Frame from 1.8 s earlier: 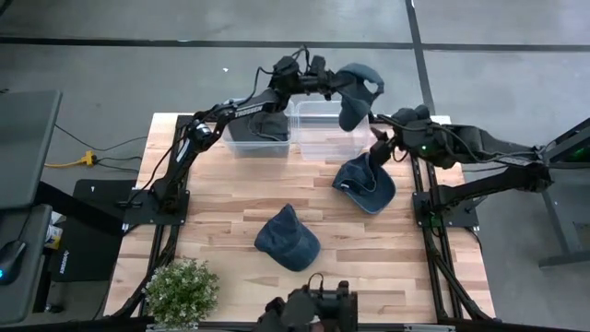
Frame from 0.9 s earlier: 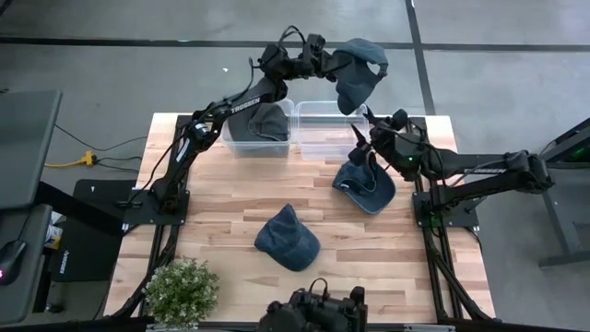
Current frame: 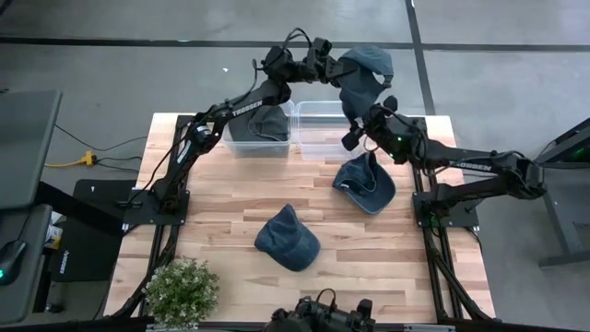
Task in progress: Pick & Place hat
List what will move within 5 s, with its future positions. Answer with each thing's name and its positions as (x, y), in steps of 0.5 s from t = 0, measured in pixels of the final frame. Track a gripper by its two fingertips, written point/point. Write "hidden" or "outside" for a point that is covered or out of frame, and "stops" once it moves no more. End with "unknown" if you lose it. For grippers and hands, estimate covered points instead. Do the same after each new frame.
gray-blue cap: (363, 80) (363, 78) (370, 75) (372, 77) (349, 85) (326, 104) (327, 103) (326, 113) (326, 123) (327, 128) (328, 128)
robot's left gripper: (356, 67)/(356, 67) (357, 69)/(357, 68) (357, 67)/(356, 66) (352, 51)/(345, 50) (317, 22)/(307, 21) (313, 21)/(301, 18) (316, 24)/(305, 21) (318, 24)/(309, 20) (318, 24)/(309, 20) (319, 27)/(310, 23) (318, 38)/(309, 38)
robot's right gripper: (344, 110)/(354, 101) (349, 106)/(350, 106) (361, 103)/(362, 103) (371, 104)/(371, 104) (359, 113)/(359, 113) (348, 124)/(348, 124) (349, 123)/(349, 123) (347, 127)/(349, 123) (341, 137)/(344, 127) (347, 130)/(354, 117) (376, 141)/(386, 133)

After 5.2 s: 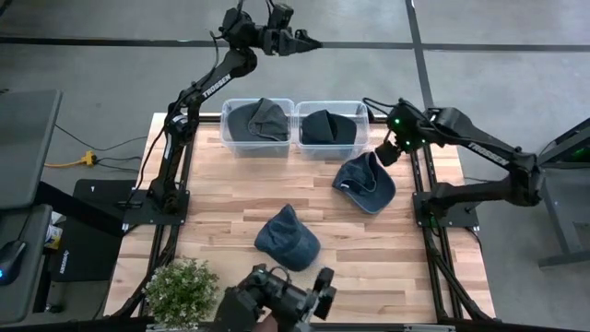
dark blue denim cap: (365, 183) (365, 183) (365, 183) (365, 183) (364, 184) (363, 185) (364, 187) (370, 195) (383, 179) (393, 155) (385, 125)
robot's left gripper: (322, 46)/(312, 47) (335, 68)/(324, 71) (342, 81)/(330, 85) (342, 83)/(331, 86) (342, 84)/(331, 87) (343, 84)/(331, 86) (343, 83)/(332, 86) (343, 84)/(332, 86) (343, 85)/(332, 86) (341, 81)/(330, 82) (337, 82)/(329, 84)
robot's right gripper: (383, 152)/(395, 146) (385, 167)/(395, 162) (381, 169)/(391, 165) (372, 169)/(381, 166) (366, 170)/(375, 167) (364, 173)/(374, 168) (366, 181)/(375, 177) (378, 188)/(379, 187) (394, 182)/(395, 182) (400, 147)/(401, 146) (390, 116)/(391, 114)

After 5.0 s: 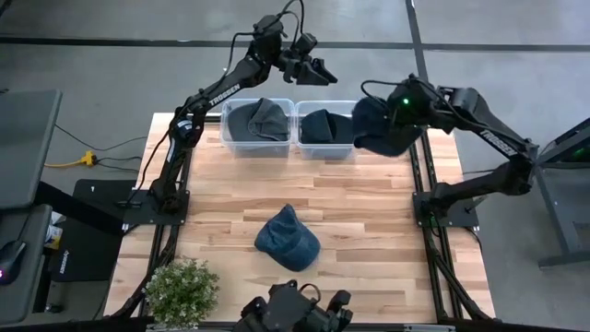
dark blue denim cap: (385, 125) (378, 117) (372, 108) (368, 105) (365, 104) (360, 99) (351, 96) (355, 98) (353, 97) stops
robot's left gripper: (337, 82)/(329, 84) (337, 84)/(328, 93) (337, 77)/(337, 87) (335, 74)/(337, 85) (333, 70)/(337, 82) (333, 76)/(335, 89) (337, 82)/(339, 94) (336, 78)/(339, 91) (338, 81)/(340, 94) (339, 86)/(341, 97) (340, 91)/(341, 92)
robot's right gripper: (390, 116)/(391, 114) (379, 98)/(380, 96) (379, 97)/(380, 95) (378, 93)/(379, 91) (374, 93)/(374, 91) (368, 88)/(369, 86) (361, 84)/(362, 82) (367, 90)/(367, 88) (361, 86)/(361, 85) (356, 83)/(357, 81) (357, 83)/(357, 81)

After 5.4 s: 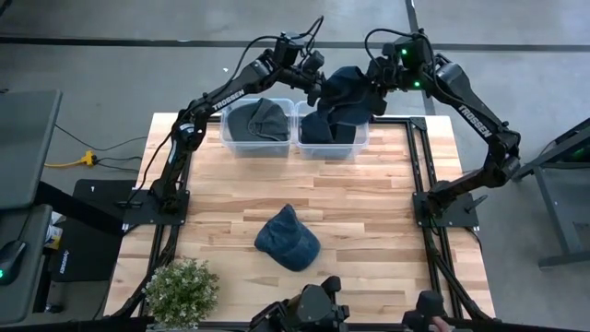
dark blue denim cap: (349, 97) (341, 96) (345, 98) (353, 100) (357, 103) (346, 111) (336, 118) stops
robot's left gripper: (341, 93)/(341, 93) (340, 87)/(340, 87) (349, 76)/(349, 76) (360, 84)/(360, 84) (360, 97)/(360, 97) (343, 113)/(343, 113) (338, 111)/(340, 112) (323, 104)/(331, 109) (313, 89)/(322, 94) (307, 92)/(313, 97) (299, 122)/(300, 123)
robot's right gripper: (357, 83)/(359, 78) (368, 78)/(376, 64) (382, 73)/(392, 61) (388, 73)/(399, 61) (388, 75)/(399, 63) (388, 76)/(398, 64) (386, 77)/(397, 65) (387, 78)/(397, 66) (380, 82)/(389, 70) (373, 86)/(380, 76) (367, 94)/(373, 83)

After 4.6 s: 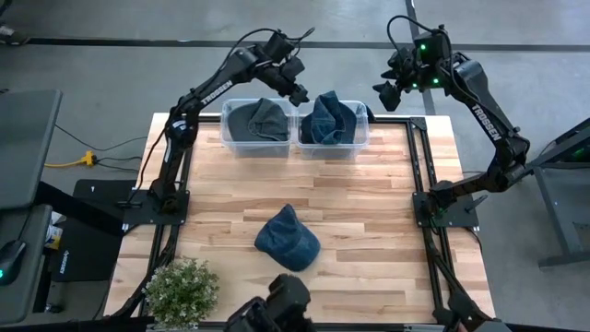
robot's left gripper: (305, 97)/(310, 101) (297, 130)/(297, 130) (319, 159)/(319, 159) (348, 201)/(348, 201) (357, 242)/(357, 242) (338, 210)/(338, 210) (308, 200)/(308, 200) (306, 209)/(306, 209) (306, 208)/(306, 208) (299, 199)/(299, 199) (295, 195)/(295, 195)
robot's right gripper: (372, 87)/(380, 76) (363, 102)/(368, 90) (366, 131)/(370, 118) (396, 147)/(400, 138) (407, 166)/(408, 158) (395, 199)/(390, 188) (356, 236)/(351, 222) (343, 258)/(337, 246) (329, 263)/(325, 253) (321, 260)/(317, 249) (318, 260)/(313, 249)

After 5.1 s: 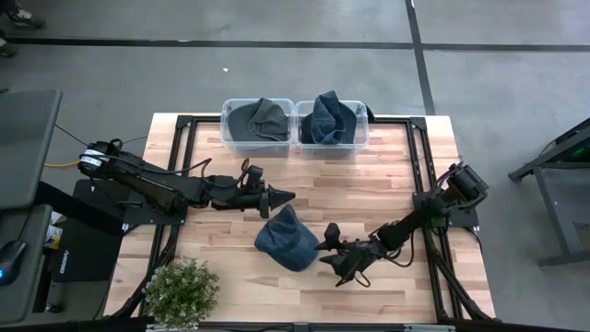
blue denim cap: (288, 240) (288, 240) (287, 240) (287, 240) (286, 240) (284, 235) (283, 231) (285, 216) (302, 187) (324, 160) (338, 148)
robot's left gripper: (295, 195)/(295, 195) (295, 194)/(295, 194) (295, 193)/(295, 193) (295, 191)/(295, 191) (295, 190)/(295, 190) (295, 191)/(295, 191) (293, 186)/(293, 186) (279, 172)/(279, 172) (278, 172)/(278, 172) (279, 165)/(279, 167) (277, 150)/(282, 166)
robot's right gripper: (318, 260)/(313, 250) (315, 259)/(310, 249) (314, 259)/(308, 250) (313, 258)/(307, 249) (309, 255)/(303, 246) (304, 248)/(303, 246) (305, 234)/(304, 234) (309, 212)/(309, 212) (325, 181)/(325, 180) (352, 155)/(352, 155) (369, 141)/(369, 141)

